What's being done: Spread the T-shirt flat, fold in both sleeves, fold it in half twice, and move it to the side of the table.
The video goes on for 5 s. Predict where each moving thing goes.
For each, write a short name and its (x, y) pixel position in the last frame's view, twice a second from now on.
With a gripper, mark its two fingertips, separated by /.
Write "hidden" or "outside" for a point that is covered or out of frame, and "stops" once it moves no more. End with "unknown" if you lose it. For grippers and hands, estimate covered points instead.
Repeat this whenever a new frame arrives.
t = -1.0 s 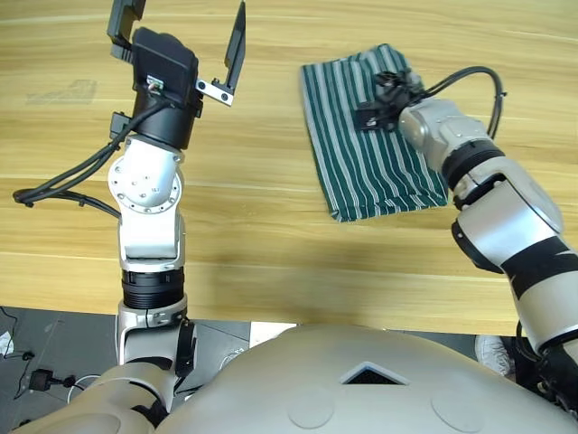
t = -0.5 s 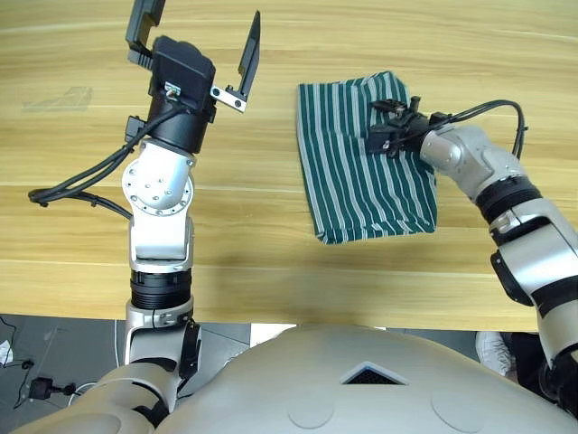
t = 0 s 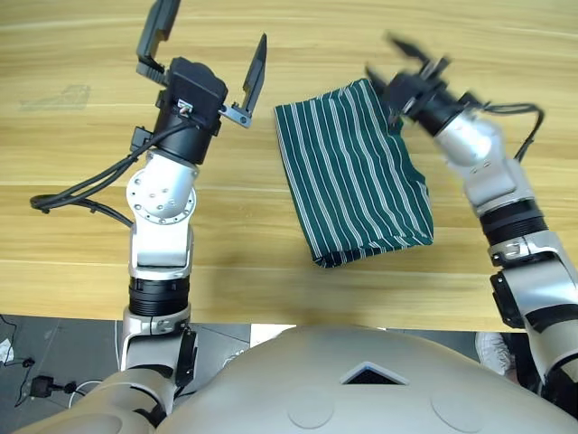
green striped T-shirt: (354, 175) (354, 175) (354, 175) (354, 175) (352, 174) (349, 173) (333, 177) (315, 194) (306, 193) (304, 169) (302, 169)
left gripper: (180, 0)/(265, 33) (268, 197)/(267, 235) (297, 234)/(285, 260) (322, 230)/(310, 256) (328, 233)/(322, 249) (319, 238)/(316, 246) (289, 240)/(287, 246) (258, 255)/(256, 260) (242, 224)/(241, 230) (236, 141)/(240, 151) (172, 80)/(200, 98)
right gripper: (387, 35)/(366, 66) (483, 116)/(473, 142) (451, 201)/(452, 214) (423, 216)/(425, 231) (408, 216)/(410, 225) (406, 216)/(408, 222) (392, 219)/(393, 225) (389, 222)/(390, 227) (381, 177)/(381, 184) (357, 106)/(352, 118) (341, 105)/(332, 125)

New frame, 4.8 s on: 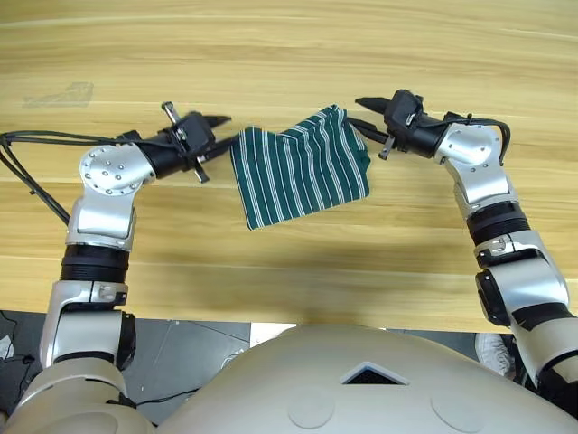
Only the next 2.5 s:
green striped T-shirt: (302, 169) (302, 169) (319, 146) (357, 132) (475, 151) (570, 166)
left gripper: (231, 118)/(240, 136) (84, 24)/(139, 41) (79, 18)/(138, 31) (85, 20)/(146, 29) (137, 52)/(190, 63) (178, 77)/(226, 89)
right gripper: (355, 100)/(345, 118) (320, 111)/(313, 136) (328, 108)/(323, 129) (335, 106)/(331, 123) outside outside

